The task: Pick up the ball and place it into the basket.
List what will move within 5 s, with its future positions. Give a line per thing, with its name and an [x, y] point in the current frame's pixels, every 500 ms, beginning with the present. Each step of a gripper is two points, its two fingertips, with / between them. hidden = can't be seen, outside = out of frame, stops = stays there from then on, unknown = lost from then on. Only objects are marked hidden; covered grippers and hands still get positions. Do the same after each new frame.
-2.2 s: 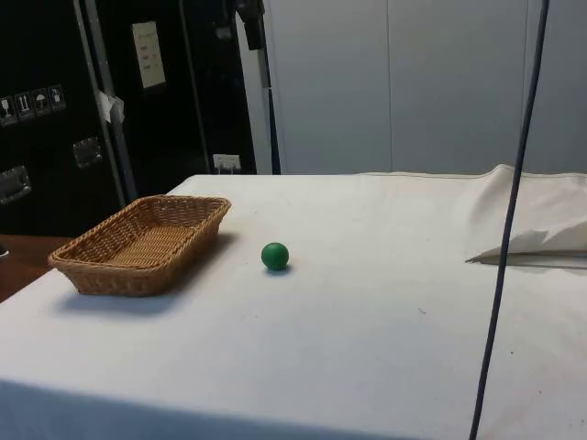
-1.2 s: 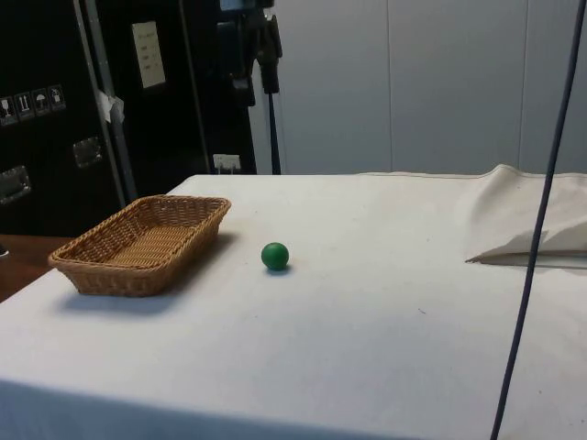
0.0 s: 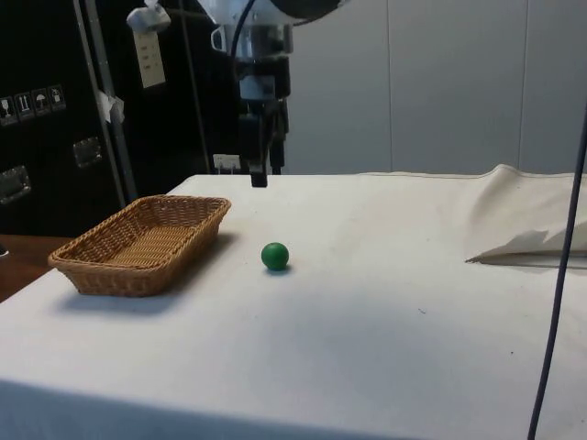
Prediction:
green ball: [275, 256] [275, 256] [275, 256] [275, 256] [275, 256] [275, 257] [270, 246] [259, 217] [252, 194] [242, 178] [218, 168]
black robot gripper: [260, 183]/[277, 165] [262, 209]/[278, 188] [264, 230]/[279, 208] [264, 249]/[280, 229] [263, 263]/[280, 242] [266, 265]/[279, 248] [263, 255]/[273, 241] [252, 226]/[263, 212] [245, 202]/[256, 190] [235, 186]/[246, 174] [210, 177]/[222, 165]

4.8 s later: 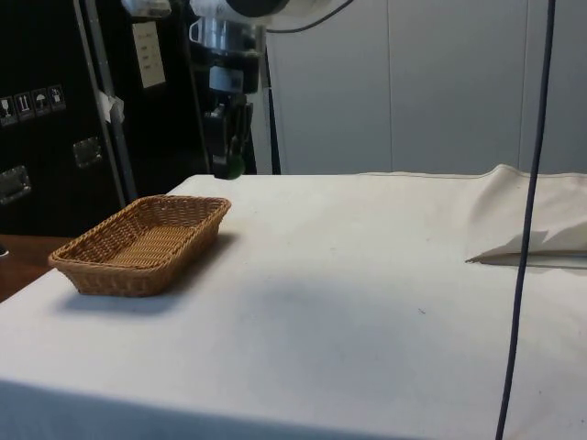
green ball: [230, 166] [201, 172] [178, 193] [160, 216] [150, 241] [145, 250] stops
black robot gripper: [222, 173]/[234, 162] [193, 181]/[205, 169] [170, 203]/[183, 189] [152, 227]/[165, 211] [142, 251]/[155, 236] [138, 260]/[150, 245] [134, 259]/[151, 239] [135, 250]/[155, 227] [139, 234]/[160, 210] [145, 217]/[167, 194] [156, 202]/[178, 180]

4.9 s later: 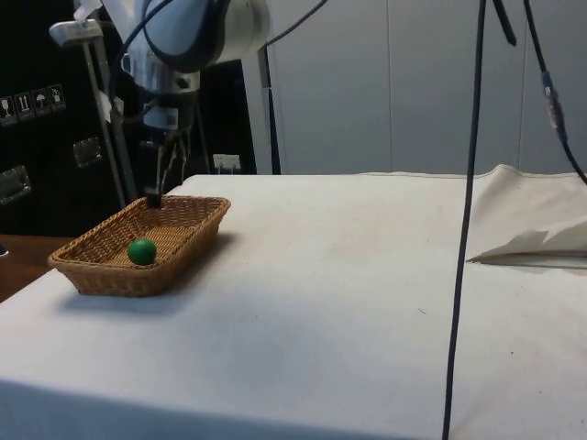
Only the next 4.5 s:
black robot gripper: [154, 203]/[176, 181] [166, 194]/[188, 173] [175, 187]/[198, 167] [186, 185]/[208, 165] [196, 165]/[221, 149] [211, 150]/[237, 140] [225, 136]/[254, 130] [238, 121]/[266, 115] [250, 106]/[277, 98] [257, 97]/[283, 88]

